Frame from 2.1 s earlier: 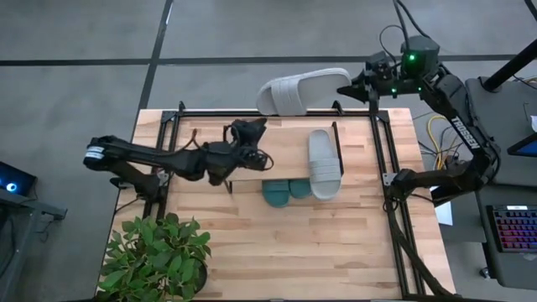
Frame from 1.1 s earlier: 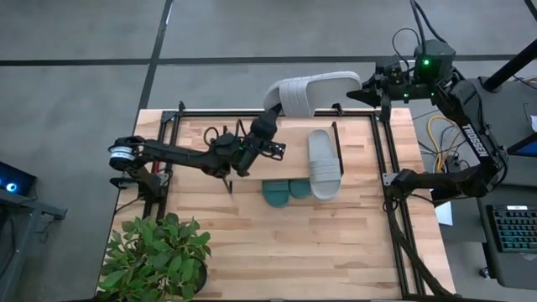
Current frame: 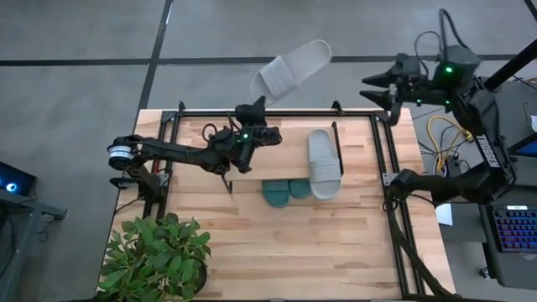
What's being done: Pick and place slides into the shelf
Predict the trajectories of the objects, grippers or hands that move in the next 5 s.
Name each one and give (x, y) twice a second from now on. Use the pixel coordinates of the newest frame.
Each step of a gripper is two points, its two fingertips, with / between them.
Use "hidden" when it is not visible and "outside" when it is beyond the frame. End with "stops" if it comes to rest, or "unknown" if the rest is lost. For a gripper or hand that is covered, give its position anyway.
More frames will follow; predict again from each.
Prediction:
light grey slide: (290, 73) (294, 71) (298, 69) (302, 66) (301, 65) (302, 64) (303, 65) (305, 66) (308, 69) (313, 72) (317, 75)
robot's left gripper: (263, 98)/(263, 99) (280, 107)/(280, 108) (291, 114)/(292, 115) (281, 102)/(282, 103) (281, 98)/(282, 99) (283, 97)/(284, 98) (283, 97)/(284, 98) (284, 99)/(285, 99) (286, 101)/(287, 102) (290, 103)/(291, 104) (289, 102)/(291, 104)
robot's right gripper: (358, 92)/(360, 82) (368, 102)/(369, 94) (371, 123)/(369, 112) (355, 115)/(355, 105) (320, 114)/(320, 101) (309, 99)/(311, 82) (316, 99)/(313, 84) (313, 78)/(309, 67) (320, 77)/(316, 66) (319, 73)/(317, 63) (322, 71)/(321, 68)

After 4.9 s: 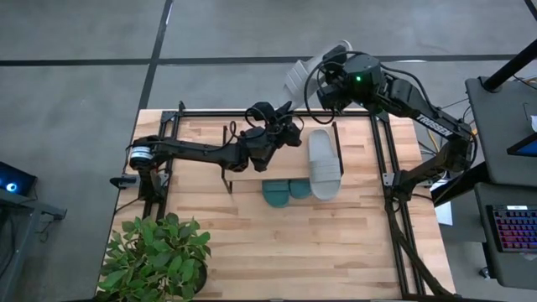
light grey slide: (316, 74) (320, 78) (321, 86) (313, 109) (307, 125) (302, 127) (301, 126) (302, 125) (303, 126) (301, 116) (290, 113)
robot's left gripper: (290, 103)/(291, 104) (293, 114)/(297, 124) (276, 130)/(277, 143) (269, 125)/(270, 138) (266, 115)/(268, 127) (278, 119)/(279, 130) (281, 124)/(282, 136) (288, 118)/(290, 129) (291, 118)/(292, 121) (286, 109)/(286, 110) (281, 109)/(281, 109)
robot's right gripper: (320, 72)/(319, 69) (331, 73)/(331, 70) (330, 83)/(330, 79) (319, 102)/(318, 98) (310, 124)/(309, 121) (306, 124)/(305, 121) (306, 120)/(306, 117) (305, 125)/(304, 122) (305, 127)/(304, 124) (313, 110)/(314, 97) (334, 99)/(339, 84)

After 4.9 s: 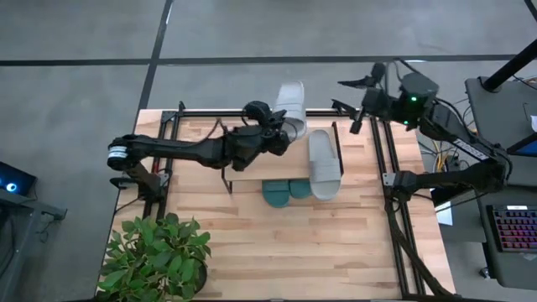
light grey slide: (290, 112) (288, 120) (289, 133) (291, 146) (292, 159) (294, 162) (295, 164) (295, 169) stops
robot's left gripper: (284, 110)/(284, 110) (284, 120)/(284, 120) (287, 139)/(287, 139) (286, 154)/(286, 154) (289, 165)/(289, 165) (292, 167)/(292, 167) (292, 171)/(292, 171) (292, 175)/(292, 175) (296, 174)/(297, 178) (294, 167)/(296, 175) (296, 169)/(297, 177)

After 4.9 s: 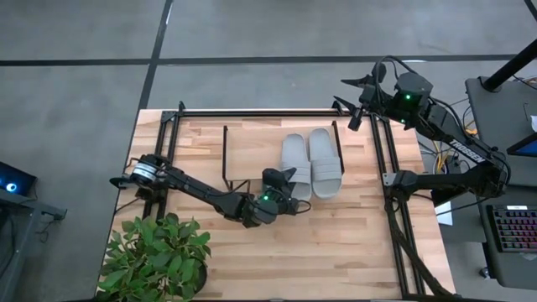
robot's left gripper: (295, 168)/(296, 176) (298, 173)/(299, 181) (300, 178)/(300, 187) (293, 170)/(295, 180) (270, 167)/(273, 181) (246, 157)/(249, 172) (240, 152)/(244, 165) (234, 147)/(239, 160) (232, 144)/(238, 157) (238, 152)/(242, 165) (243, 166)/(246, 179)
robot's right gripper: (333, 96)/(339, 82) (332, 98)/(338, 85) (331, 100)/(336, 87) (332, 102)/(337, 88) (352, 130)/(352, 115) (371, 146)/(370, 131) (365, 156)/(364, 141) (370, 167)/(366, 151) (349, 175)/(345, 158) (341, 189)/(341, 172) (327, 240)/(328, 224)

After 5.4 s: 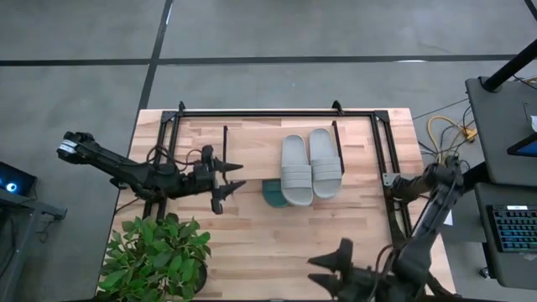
teal slide: (274, 178) (274, 178) (274, 178) (274, 178) (274, 178) (274, 178) (274, 178) (274, 178) (274, 178) (274, 178) (273, 190)
robot's right gripper: (308, 274)/(308, 261) (299, 280)/(299, 268) (293, 261)/(293, 250) (286, 247)/(284, 239) (280, 233)/(276, 226) (269, 232)/(265, 225) (265, 223)/(261, 216) (277, 215)/(271, 209) (277, 209)/(273, 202) (277, 205)/(273, 199) (276, 205)/(276, 205)

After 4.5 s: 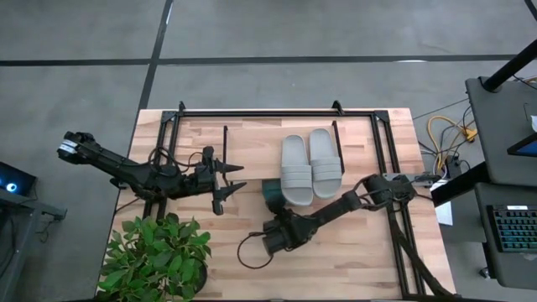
teal slide: (274, 178) (273, 190) (272, 202) (272, 210) (274, 217) (275, 224) (280, 230) (292, 232) (298, 228) stops
robot's left gripper: (244, 169)/(246, 182) (243, 169)/(245, 182) (243, 169)/(245, 182) (243, 169)/(245, 182) (243, 169)/(245, 182) (243, 169)/(245, 183) (242, 169)/(245, 183) (242, 170)/(245, 183) (253, 193)/(252, 206) (260, 193)/(260, 206) (264, 194)/(264, 207)
robot's right gripper: (277, 205)/(273, 199) (276, 205)/(276, 205) (277, 228)/(277, 227) (288, 236)/(288, 236) (287, 249)/(287, 249) (286, 253)/(286, 253) (292, 263)/(292, 262) (315, 271)/(316, 270) (324, 265)/(324, 264) stops

